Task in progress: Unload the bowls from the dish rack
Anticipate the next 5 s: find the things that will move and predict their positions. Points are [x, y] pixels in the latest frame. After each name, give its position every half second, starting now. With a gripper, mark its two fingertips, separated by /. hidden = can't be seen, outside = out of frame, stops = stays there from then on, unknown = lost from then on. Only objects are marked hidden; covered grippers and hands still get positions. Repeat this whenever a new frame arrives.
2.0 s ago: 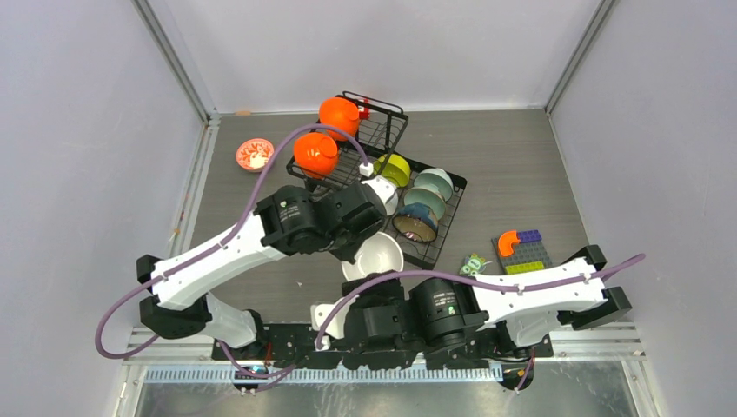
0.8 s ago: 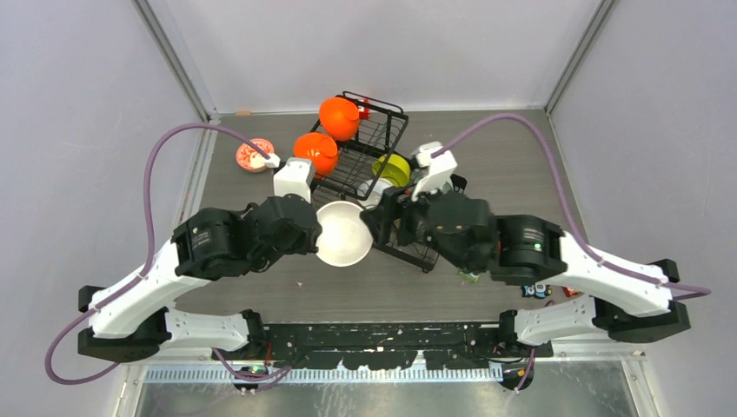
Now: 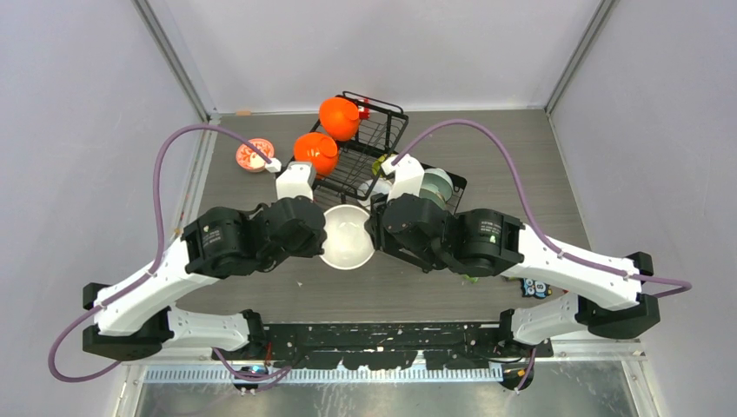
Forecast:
white bowl with orange outside: [347, 236] [347, 242] [345, 243] [342, 243] [340, 243] [315, 230] [290, 217] [269, 188] [234, 176] [244, 175] [240, 182]
robot's left gripper: [322, 234]/[324, 234] [310, 238]/[335, 239] [304, 242]/[334, 244] [303, 246]/[322, 244] [311, 245]/[320, 244] [306, 242]/[308, 242] [263, 216]/[265, 216] [240, 195]/[242, 194] [216, 193]/[217, 191] [236, 195]/[237, 193] [223, 196]/[223, 195]
robot's right gripper: [368, 223]/[380, 219] [369, 229]/[370, 229] [368, 230]/[369, 230] [368, 233]/[370, 233] [364, 234]/[366, 234] [344, 239]/[373, 232] [381, 254]/[407, 236] [393, 269]/[417, 251] [398, 282]/[419, 266] [396, 284]/[418, 270] [405, 276]/[427, 263]

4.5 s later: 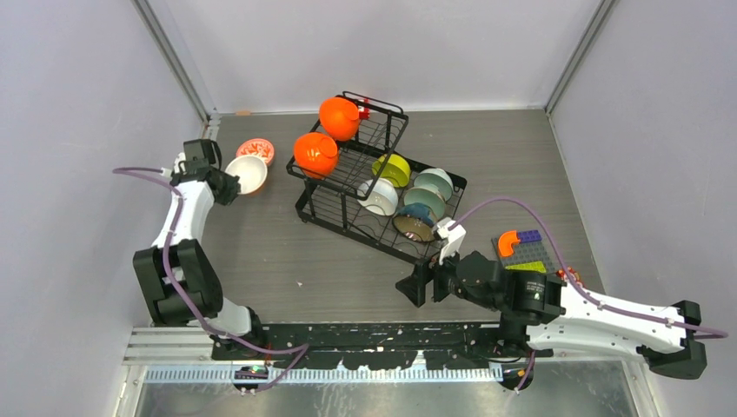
white bowl with orange outside: [245, 175] [239, 182] [233, 189] [230, 191] stops
robot's left gripper: [236, 194]/[237, 192] [222, 197]/[222, 196] [223, 207]/[223, 206] [224, 210]/[224, 209] [220, 208]/[221, 205] [220, 211]/[224, 201] [212, 209]/[225, 181] [213, 194]/[237, 166] [249, 175]/[272, 157] [277, 142]/[291, 126] [286, 144]/[298, 126]
robot's right gripper: [397, 284]/[419, 269] [406, 276]/[428, 263] [408, 276]/[431, 263] [405, 277]/[428, 264] [403, 278]/[426, 264] [403, 277]/[427, 264] [405, 276]/[428, 263] [411, 260]/[438, 247] [391, 196]/[426, 188] [398, 166]/[422, 175] [397, 187]/[418, 194]

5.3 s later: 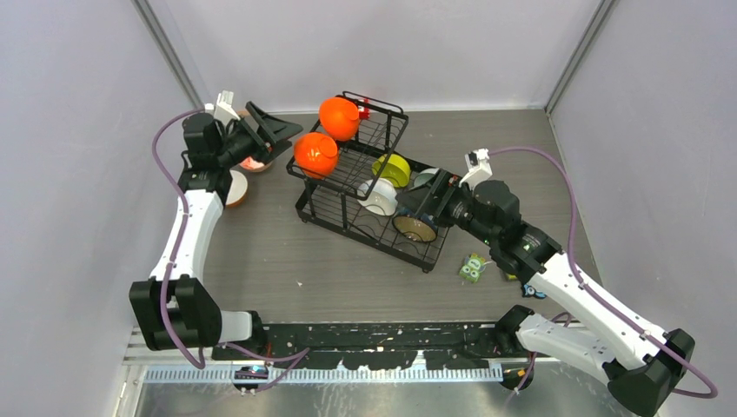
orange bowl: [316, 153] [316, 153] [316, 153] [316, 153] [317, 155] [318, 155] [320, 155] [324, 155] [328, 154] [329, 146] [332, 138]
robot's left gripper: [292, 143]/[301, 127] [293, 144]/[302, 130] [295, 147]/[303, 133] [301, 148]/[305, 138] [303, 148]/[306, 141] [305, 148]/[306, 143] [307, 147]/[307, 143] [316, 146]/[316, 144] [323, 145]/[323, 144] [322, 134]/[321, 132] [323, 123]/[322, 122]

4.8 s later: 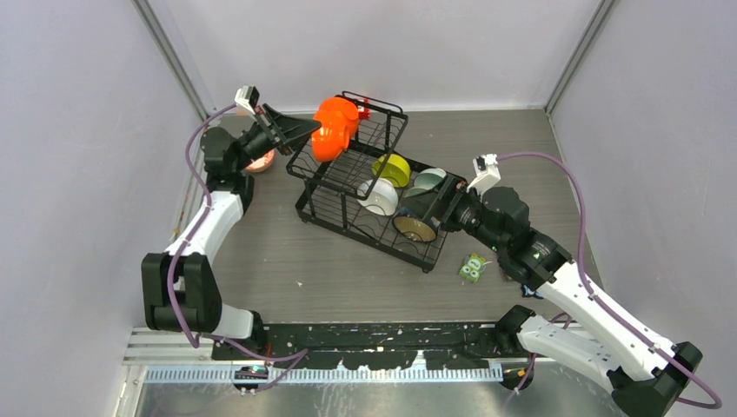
orange bowl: [329, 137] [338, 141] [352, 181] [365, 247] [367, 273] [366, 272] [363, 276] [362, 278] [370, 278] [385, 274] [390, 268]
robot's left gripper: [321, 124]/[320, 123] [328, 123]/[327, 122] [354, 173]/[354, 173] [373, 264]/[374, 266] [378, 299]/[378, 302] [372, 300]/[372, 302] [369, 302]/[369, 305] [368, 306]/[369, 309] [369, 301]/[370, 310] [345, 262]/[370, 299] [344, 267]/[382, 279]
robot's right gripper: [406, 200]/[426, 206] [405, 196]/[426, 199] [420, 187]/[444, 184] [430, 214]/[454, 205] [412, 250]/[437, 239] [387, 263]/[412, 249] [376, 266]/[390, 257] [380, 268]/[388, 264] [382, 269]/[383, 268] [410, 264]/[411, 263] [413, 259]/[414, 259]

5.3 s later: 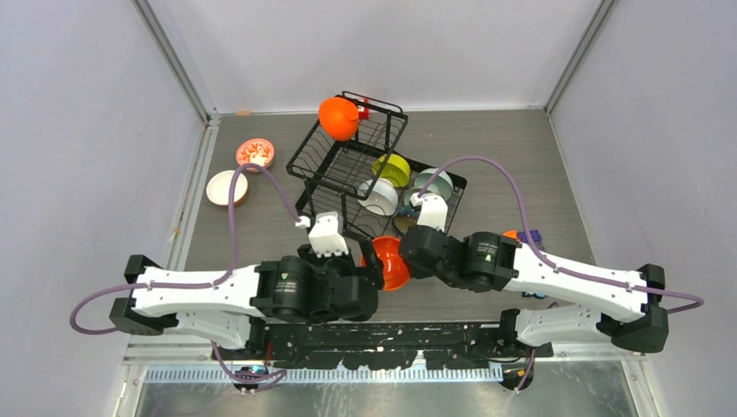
orange bowl: [386, 264] [385, 264] [379, 268] [377, 267] [373, 271] [333, 244] [276, 197] [258, 188] [259, 194] [265, 191] [267, 192]
robot's left gripper: [340, 266]/[380, 262] [344, 263]/[366, 257] [354, 267]/[358, 266] [354, 270]/[356, 269] [351, 272]/[353, 272] [315, 243]/[316, 243] [253, 199]/[255, 198] [228, 197]/[229, 196] [251, 216]/[252, 215] [256, 197]/[257, 196] [252, 209]/[253, 208]
robot's right gripper: [408, 258]/[409, 258] [407, 259]/[408, 259] [402, 262]/[403, 262] [399, 263]/[401, 262] [385, 264]/[405, 260] [393, 258]/[427, 248] [403, 264]/[433, 247] [419, 268]/[446, 251] [409, 274]/[437, 256] [412, 265]/[441, 247] [413, 259]/[444, 241]

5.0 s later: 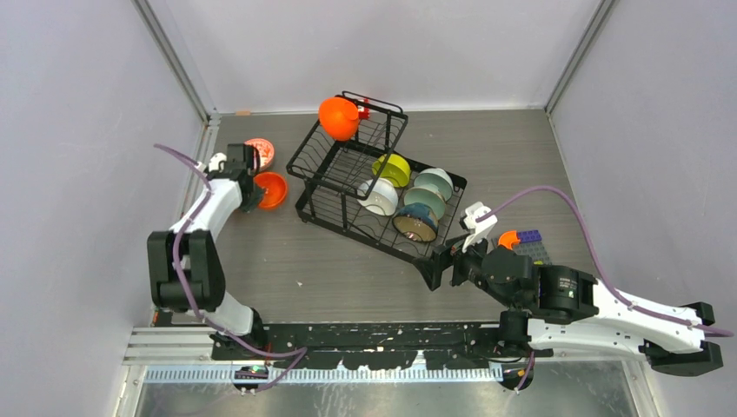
orange bowl: [268, 190] [239, 228] [227, 242] [223, 237] stops
robot's left gripper: [253, 206]/[254, 205] [224, 250]/[224, 249] [217, 265]/[217, 264] [214, 257]/[215, 254] [208, 270]/[219, 242] [196, 227]/[215, 193] [269, 155]/[299, 143] [298, 99]/[320, 90] [307, 101]/[318, 89] [317, 104]/[326, 92] [321, 112]/[331, 100]
robot's right gripper: [413, 260]/[444, 242] [405, 261]/[435, 242] [399, 266]/[428, 247] [402, 264]/[431, 246] [404, 264]/[433, 246] [396, 260]/[427, 240] [388, 208]/[424, 198] [392, 206]/[423, 203] [394, 227]/[421, 225] stops

